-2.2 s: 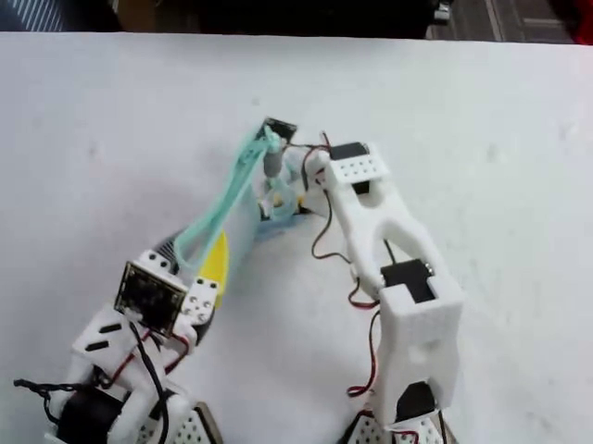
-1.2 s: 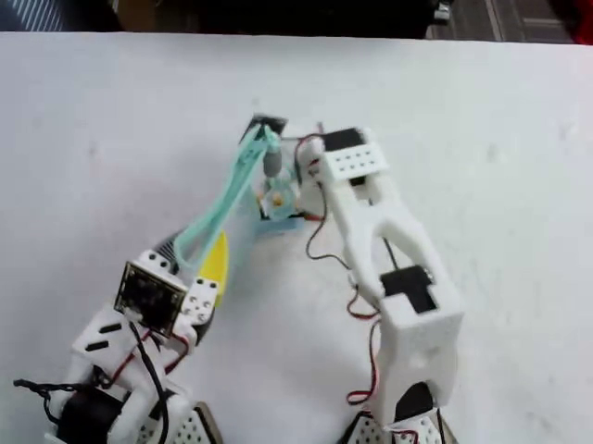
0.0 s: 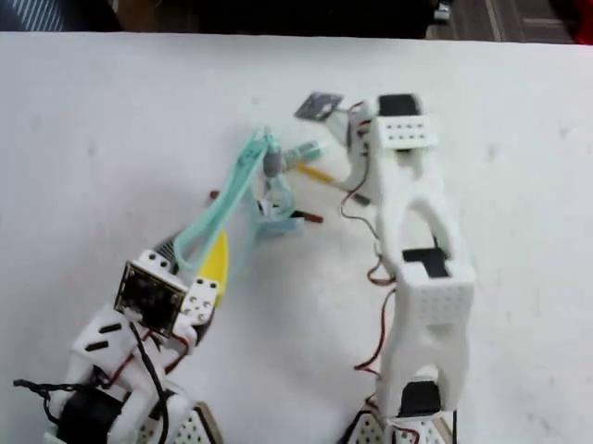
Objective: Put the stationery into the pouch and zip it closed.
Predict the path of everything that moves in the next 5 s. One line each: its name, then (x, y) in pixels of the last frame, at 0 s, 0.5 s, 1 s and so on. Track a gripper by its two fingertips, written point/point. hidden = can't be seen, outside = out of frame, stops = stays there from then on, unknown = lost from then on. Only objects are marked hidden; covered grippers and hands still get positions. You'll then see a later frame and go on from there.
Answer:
translucent teal zipper pouch: (233, 220) (232, 220) (283, 256) (286, 265) (289, 273) (288, 274) (283, 268) (278, 264) (273, 262) (269, 259) (210, 231)
yellow pen: (327, 179) (384, 110) (366, 109) (308, 113) (250, 118) (242, 145) (284, 207) hidden hidden hidden hidden
left gripper: (224, 228)/(215, 223) (223, 225)/(214, 219) (277, 253)/(269, 246) (286, 265)/(278, 255) (296, 276)/(286, 264) (298, 277)/(289, 264) (289, 272)/(279, 259) (282, 263)/(272, 252) (275, 253)/(265, 244) (268, 243)/(258, 237) (205, 218)/(195, 215)
right gripper: (352, 197)/(357, 187) (410, 151)/(421, 142) (377, 165)/(400, 156) (322, 168)/(344, 158) (268, 171)/(287, 160) (259, 190)/(278, 179) (273, 224)/(296, 213) (293, 215)/(325, 199) (314, 195)/(358, 173) (335, 175)/(391, 146) (312, 183)/(347, 160)

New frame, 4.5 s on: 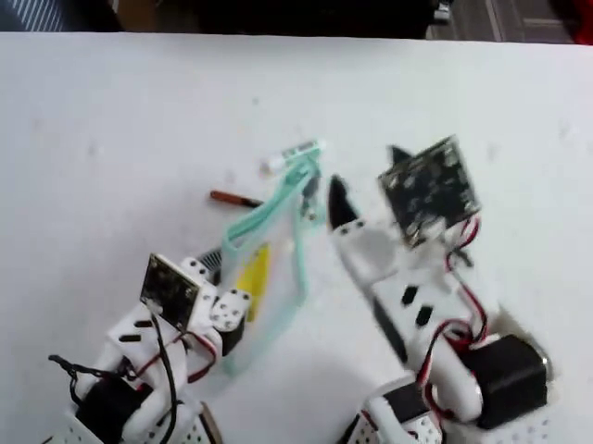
translucent teal zipper pouch: (269, 259) (210, 231) (157, 219) (105, 217) (134, 222) (203, 233) (261, 245) (266, 258) (272, 272) (275, 282) (271, 279)
red and black pen: (267, 207) (267, 207) (267, 207) (268, 208) (289, 193) (341, 151) (375, 119) (339, 131) (302, 143) (273, 153) hidden
left gripper: (268, 243)/(258, 237) (205, 218)/(195, 215) (142, 206)/(132, 208) (79, 201)/(70, 207) (114, 206)/(104, 209) (194, 220)/(184, 218) (261, 235)/(251, 229) (276, 251)/(266, 243) (292, 267)/(282, 257) (301, 280)/(291, 268) (288, 278)/(279, 267)
right gripper: (335, 175)/(391, 146) (312, 183)/(347, 160) (258, 206)/(278, 181) (251, 212)/(261, 193) (274, 191)/(282, 182) (326, 147)/(340, 139) (360, 114)/(379, 107) (325, 128)/(344, 121) (291, 142)/(308, 136) (264, 163)/(281, 157) (267, 216)/(285, 204)

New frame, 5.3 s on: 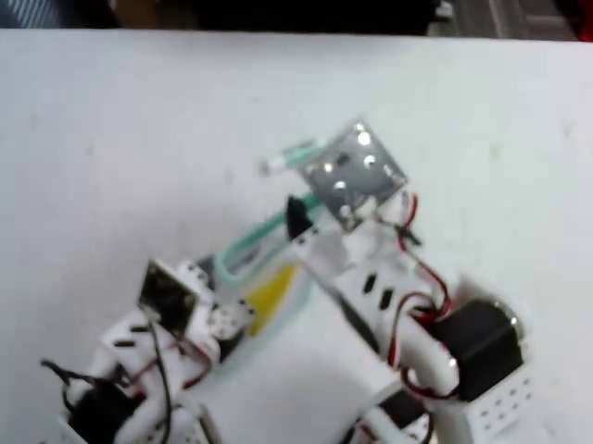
translucent teal zipper pouch: (269, 277) (259, 268) (192, 251) (125, 233) (99, 226) (114, 217) (189, 221) (261, 238) (277, 260) (276, 267) (269, 265)
yellow pen: hidden hidden hidden (136, 248) (137, 248) (152, 241) hidden hidden hidden hidden hidden
light blue eraser: hidden hidden hidden hidden hidden hidden hidden (382, 197) (316, 199) (276, 208) (251, 212)
left gripper: (296, 265)/(286, 255) (266, 248)/(257, 241) (186, 231)/(177, 229) (106, 213)/(97, 217) (75, 207)/(66, 212) (90, 199)/(81, 204) (178, 209)/(168, 208) (265, 236)/(255, 229) (287, 268)/(278, 258) (291, 277)/(282, 266) (286, 263)/(276, 255)
right gripper: (291, 195)/(327, 173) (350, 154)/(400, 142) (312, 190)/(347, 171) (275, 225)/(294, 200) (261, 239)/(270, 216) (287, 217)/(299, 200) (345, 197)/(369, 181) (361, 194)/(392, 177) (298, 199)/(327, 182) (259, 211)/(288, 194) (234, 215)/(258, 194)

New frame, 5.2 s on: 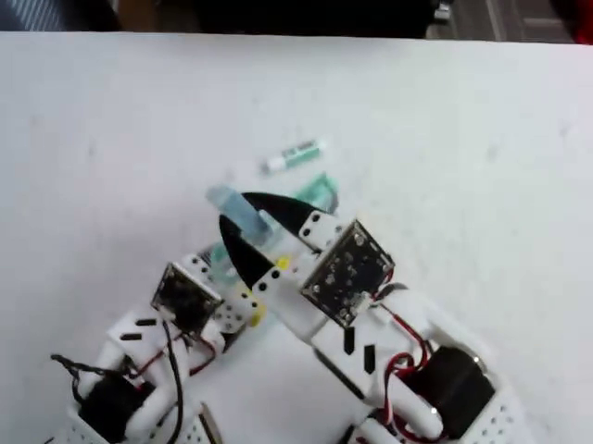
translucent teal zipper pouch: (269, 266) (265, 265) (269, 265) (267, 263) (266, 263) (264, 262) (258, 259) (251, 255) (209, 237) (139, 223) (140, 223)
light blue eraser: (238, 212) (232, 220) (249, 215) (247, 208) (248, 206) (251, 211) (249, 215) (252, 222) hidden hidden hidden
left gripper: (285, 259)/(276, 252) (283, 263)/(273, 254) (286, 263)/(277, 254) (285, 259)/(276, 251) (285, 259)/(276, 250) (282, 255)/(272, 247) (274, 246)/(265, 239) (265, 241)/(256, 234) (207, 216)/(196, 213) (121, 197)/(111, 201) (122, 197)/(112, 201)
right gripper: (221, 215)/(243, 192) (215, 221)/(235, 201) (233, 222)/(276, 175) (235, 210)/(279, 162) (223, 199)/(260, 158) (228, 203)/(245, 184) (225, 207)/(245, 185) (239, 195)/(274, 160) (290, 156)/(335, 125) (284, 177)/(311, 148) (289, 175)/(303, 144)

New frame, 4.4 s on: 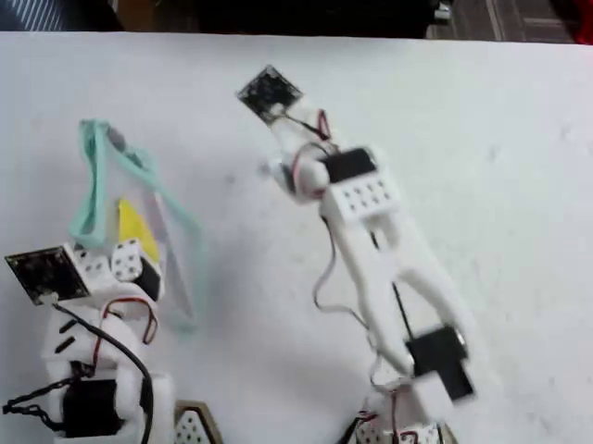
translucent teal zipper pouch: (139, 223) (140, 223) (141, 223) (180, 233) (245, 249) (274, 260) (275, 264) (274, 263) (270, 262) (265, 262) (260, 261)
green and white glue stick: (295, 156) hidden hidden hidden (394, 94) (403, 143) (391, 141) (349, 118) (308, 133) (272, 160) (237, 186)
left gripper: (121, 197)/(111, 201) (122, 197)/(112, 201) (122, 197)/(112, 201) (168, 211)/(158, 212) (245, 234)/(235, 230) (286, 255)/(277, 248) (290, 265)/(281, 257) (287, 263)/(278, 255) (286, 259)/(276, 251) (283, 257)/(273, 249) (281, 254)/(271, 246)
right gripper: (283, 178)/(313, 149) (288, 176)/(305, 145) (293, 174)/(296, 142) (315, 141)/(326, 123) (351, 95)/(381, 83) (374, 123)/(415, 110) (365, 121)/(408, 108) (327, 105)/(369, 94) (285, 124)/(324, 111) (247, 151)/(281, 133) (209, 178)/(238, 155)

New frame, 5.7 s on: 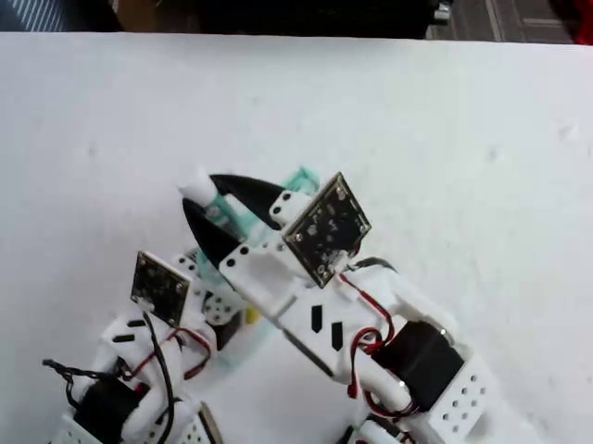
green and white glue stick: (215, 203) (246, 194) (282, 189) (281, 190) (270, 195) (235, 206) (123, 166) stops
left gripper: (279, 256)/(269, 247) (283, 255)/(272, 246) (285, 254)/(273, 244) (288, 250)/(275, 241) (288, 249)/(275, 240) (297, 258)/(277, 241) (258, 236)/(248, 230) (258, 235)/(248, 229) (270, 246)/(261, 239) (279, 250)/(269, 242) (281, 247)/(271, 240)
right gripper: (184, 197)/(210, 175) (222, 193)/(245, 175) (259, 203)/(271, 191) (359, 101)/(369, 101) (317, 139)/(325, 131) (286, 141)/(296, 139) (293, 150)/(301, 146) (293, 154)/(301, 151) (260, 165)/(284, 151) (261, 170)/(294, 154) (292, 169)/(326, 156)

